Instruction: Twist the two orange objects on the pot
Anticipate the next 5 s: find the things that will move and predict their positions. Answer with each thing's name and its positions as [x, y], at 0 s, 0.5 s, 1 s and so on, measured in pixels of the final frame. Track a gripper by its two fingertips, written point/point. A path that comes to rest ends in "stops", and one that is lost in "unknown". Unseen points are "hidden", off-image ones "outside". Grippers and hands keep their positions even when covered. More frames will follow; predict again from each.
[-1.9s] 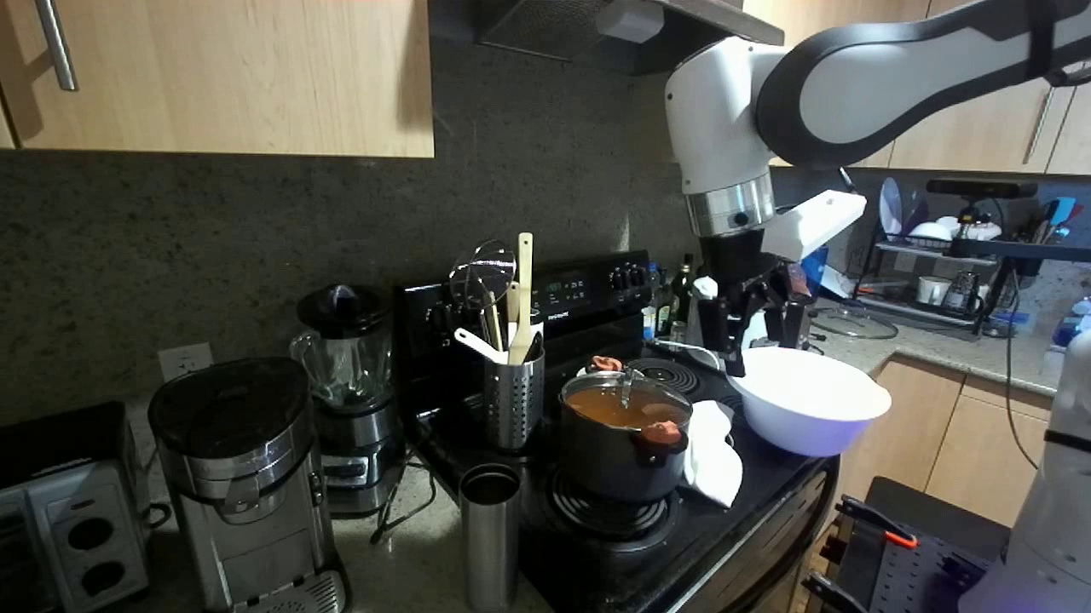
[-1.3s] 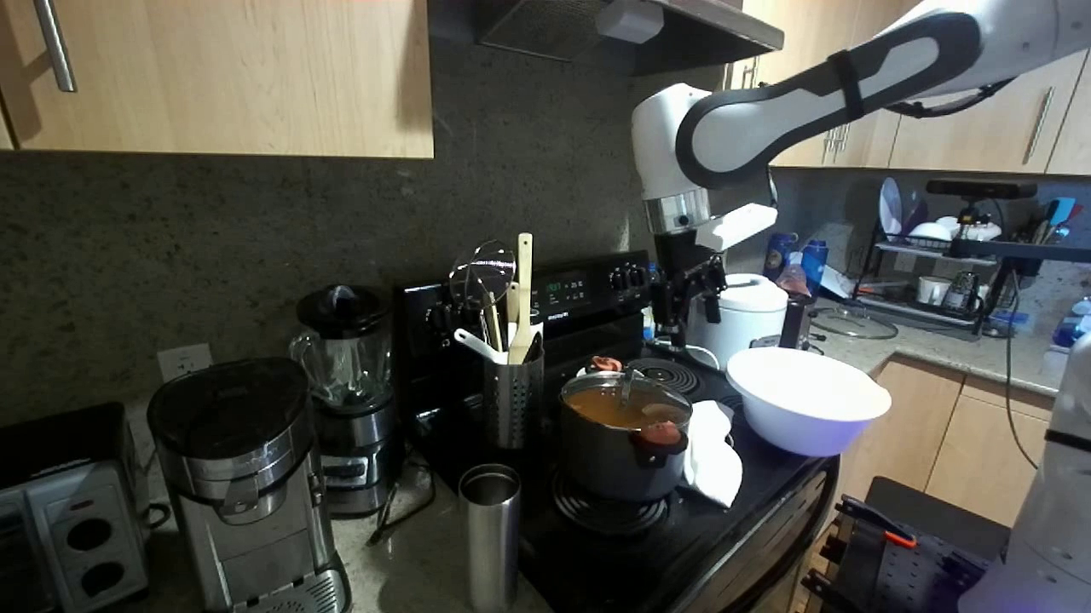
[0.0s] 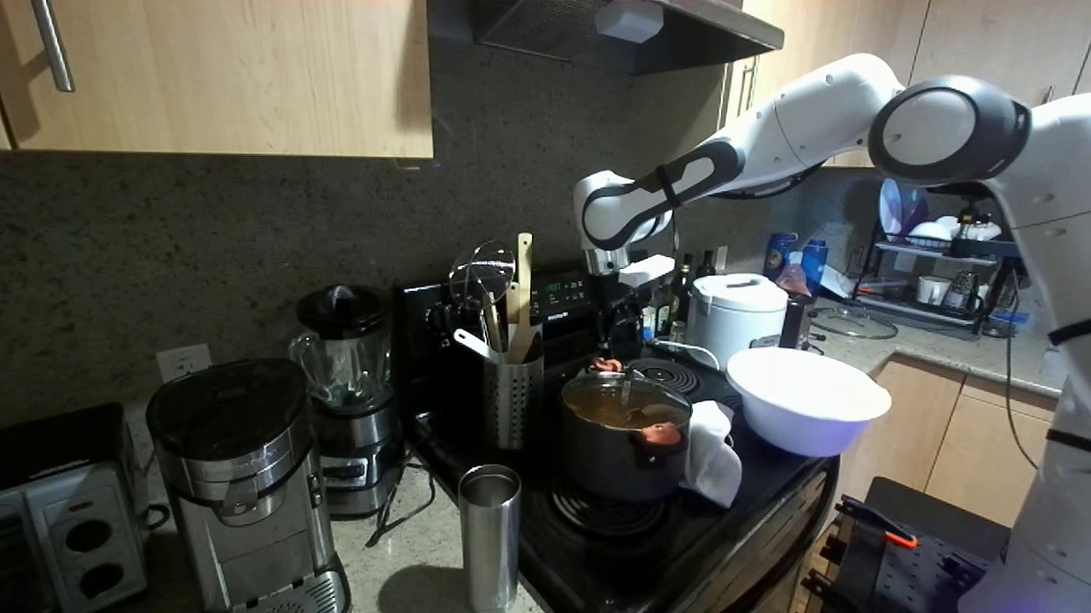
gripper: [634, 343]/[611, 358] [628, 346]/[606, 359] [629, 347]/[608, 360] [627, 354]/[608, 366] [617, 364]/[610, 369] [615, 366]/[612, 368] [617, 366]/[613, 368] [617, 366]/[611, 368] [615, 366]/[608, 368] stops

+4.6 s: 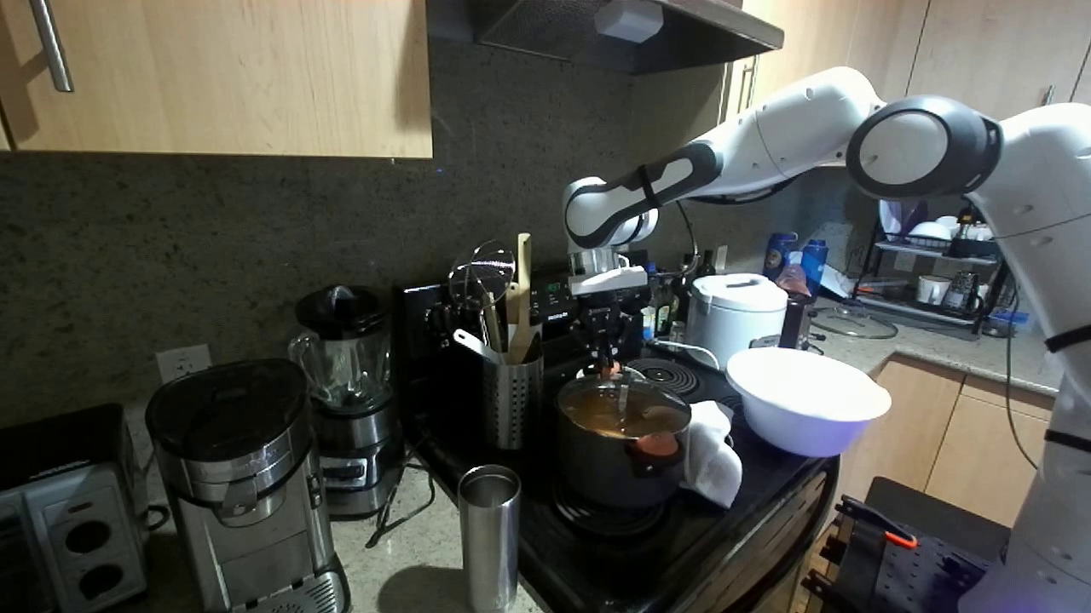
gripper: [611, 367]/[603, 368] [606, 367]/[598, 368] [605, 368]/[597, 368] [603, 368]/[595, 367] [607, 372]/[587, 370] [615, 354]/[572, 350] [640, 334]/[590, 338] [688, 339]/[636, 351] [716, 353]/[678, 370] [719, 372]/[697, 391] [702, 403]/[697, 423]

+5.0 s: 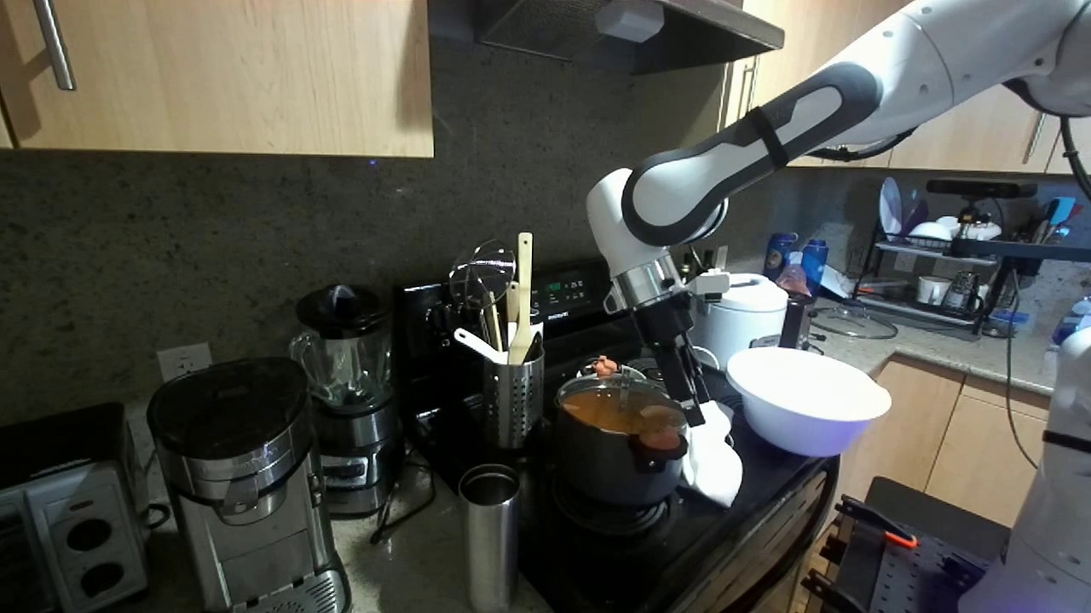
gripper: [702, 403]/[697, 423] [699, 407]/[687, 429] [703, 401]/[668, 423] [694, 413]/[642, 426] [686, 416]/[627, 417] [694, 421]/[634, 419] [693, 423]/[632, 421] [694, 425]/[634, 417] [691, 443]/[633, 426] [676, 441]/[643, 428] [663, 434]/[653, 430]

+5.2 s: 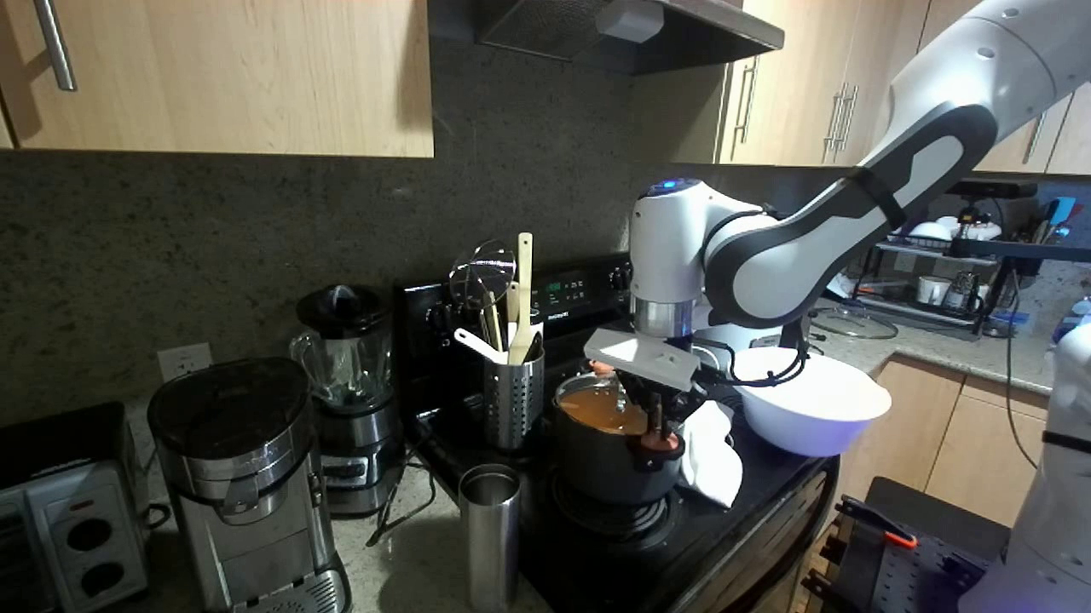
orange latch: [658, 439] [658, 438] [654, 436] [650, 436] [647, 437] [641, 432] [632, 427] stops
gripper: [663, 434]/[653, 430] [663, 433]/[652, 429] [658, 428]/[647, 425] [651, 429]/[640, 428] [648, 431]/[637, 431] [637, 424]/[628, 425] [629, 421]/[621, 423] [627, 419]/[621, 423] [631, 417]/[621, 425] [642, 397]/[608, 411] [643, 361]/[597, 364]

